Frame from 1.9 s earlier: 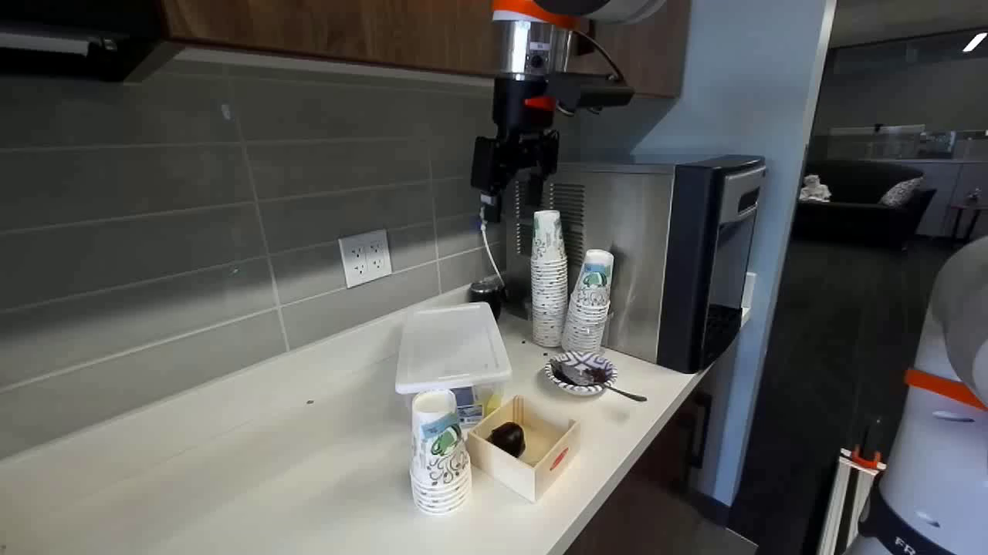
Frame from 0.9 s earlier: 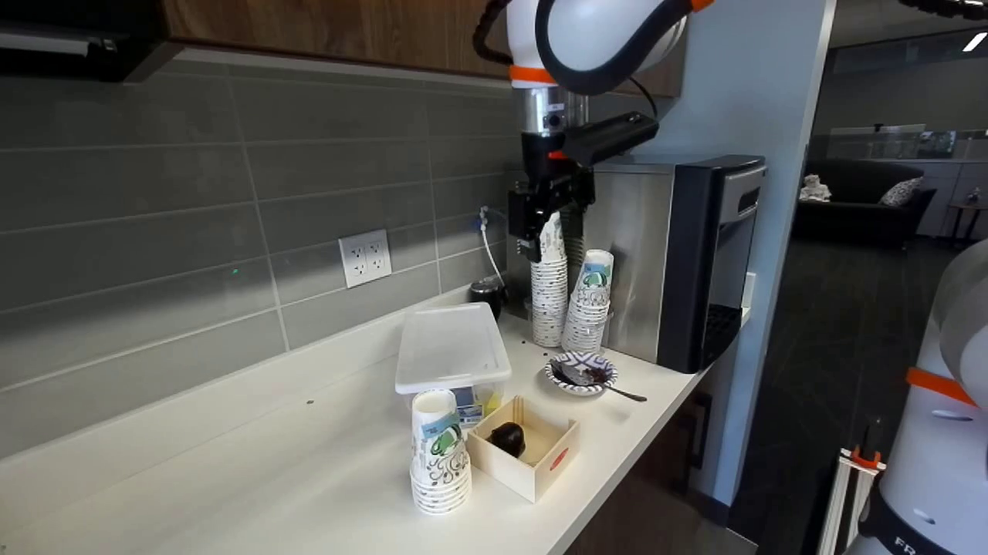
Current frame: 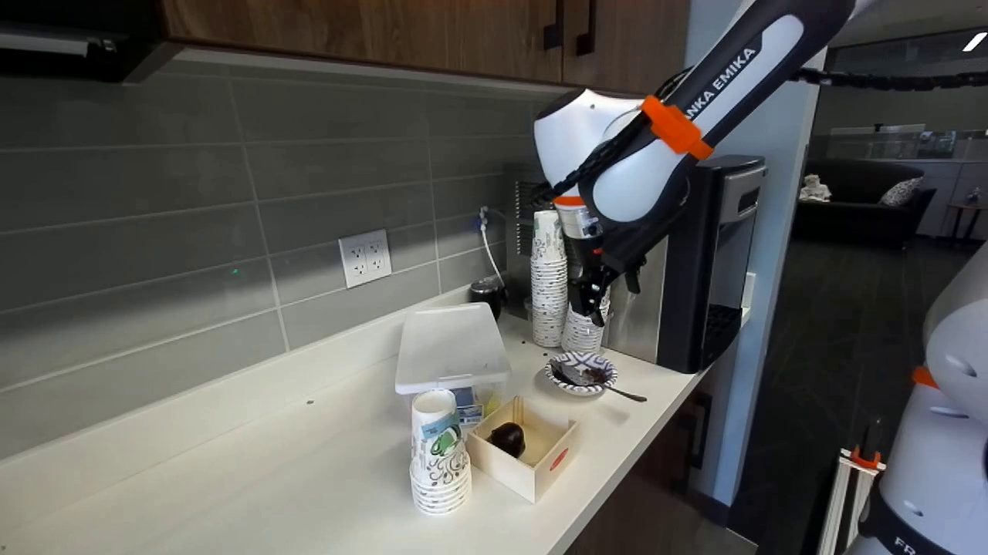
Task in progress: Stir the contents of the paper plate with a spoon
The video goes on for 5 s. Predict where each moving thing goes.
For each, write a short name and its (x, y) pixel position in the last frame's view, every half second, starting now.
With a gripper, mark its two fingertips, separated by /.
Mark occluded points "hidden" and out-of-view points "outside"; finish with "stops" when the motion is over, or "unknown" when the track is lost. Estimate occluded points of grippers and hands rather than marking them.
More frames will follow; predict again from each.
metal spoon: (597, 382) (597, 382) (597, 382) (597, 382) (597, 382) (598, 381) (598, 378) (593, 365) (588, 349) (597, 348) (600, 356)
gripper: (631, 291)/(599, 322) (631, 335)/(604, 368) (629, 359)/(607, 395) (624, 377)/(605, 414) (626, 383)/(609, 420) (627, 391)/(619, 408) (626, 395)/(625, 397) (614, 384)/(613, 385) (611, 365)/(611, 366) (629, 369)/(628, 369) (625, 377)/(624, 377)

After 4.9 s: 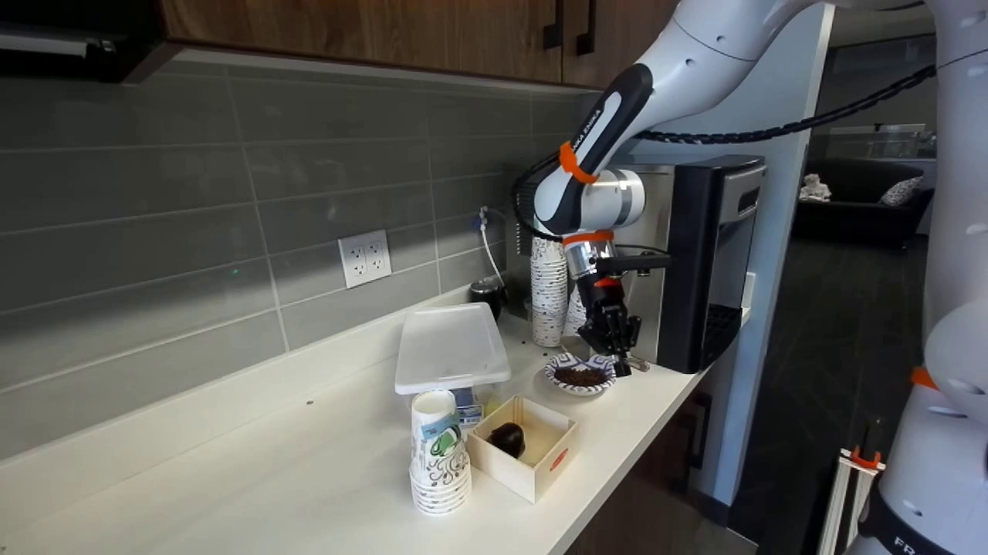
metal spoon: (601, 355) (593, 369) (586, 375) (579, 376) (577, 375) (581, 377) (577, 379) (570, 382) (568, 385) (568, 392) (563, 399)
patterned paper plate with dark contents: (580, 373) (579, 375) (578, 375) (576, 375) (573, 373) (568, 379) (567, 381) (568, 382) (565, 383) (558, 387) (547, 399)
gripper: (626, 375)/(625, 376) (619, 389)/(618, 390) (608, 394)/(607, 394) (595, 400)/(593, 400) (592, 401)/(591, 401) (599, 404)/(597, 404) (614, 404)/(612, 404) (593, 401)/(591, 401) (587, 407)/(585, 407) (592, 412)/(591, 413) (583, 420)/(581, 420)

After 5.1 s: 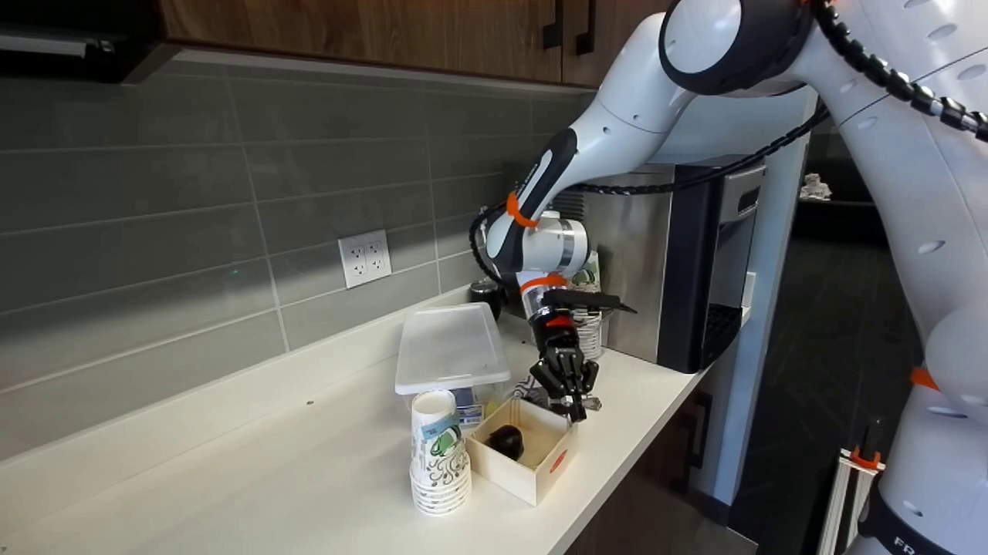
metal spoon: (562, 399) (568, 402) (580, 393) (581, 390) (571, 396) (562, 400) (577, 398) (588, 393) (587, 391) (574, 391) (557, 398)
gripper: (582, 420)/(581, 420) (589, 419)/(588, 419) (613, 406)/(611, 407) (616, 405)/(615, 406) (600, 410)/(598, 410) (589, 416)/(588, 416) (607, 410)/(606, 410) (622, 404)/(620, 404) (623, 401)/(622, 402) (605, 405)/(603, 406) (584, 415)/(583, 416)

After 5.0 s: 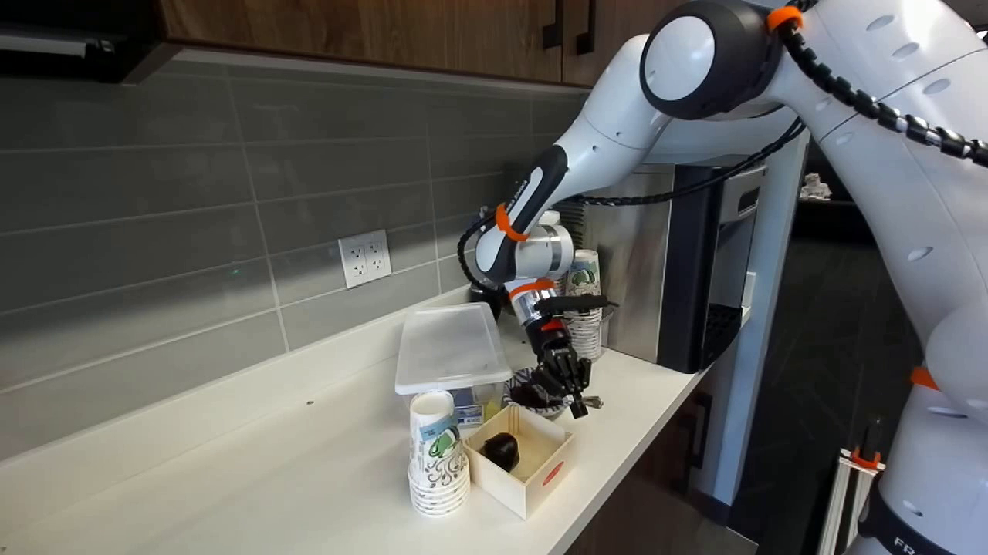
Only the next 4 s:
metal spoon: (557, 398) (566, 405) (587, 398) (587, 390) (588, 393) (590, 412) stops
patterned paper plate with dark contents: (537, 393) (543, 399) (559, 402) stops
gripper: (584, 415)/(583, 416) (592, 421)/(591, 421) (618, 410)/(616, 410) (628, 392)/(626, 392) (611, 399)/(609, 399) (613, 404)/(612, 405) (630, 412)/(612, 425) (633, 404)/(603, 428) (630, 402)/(600, 426)

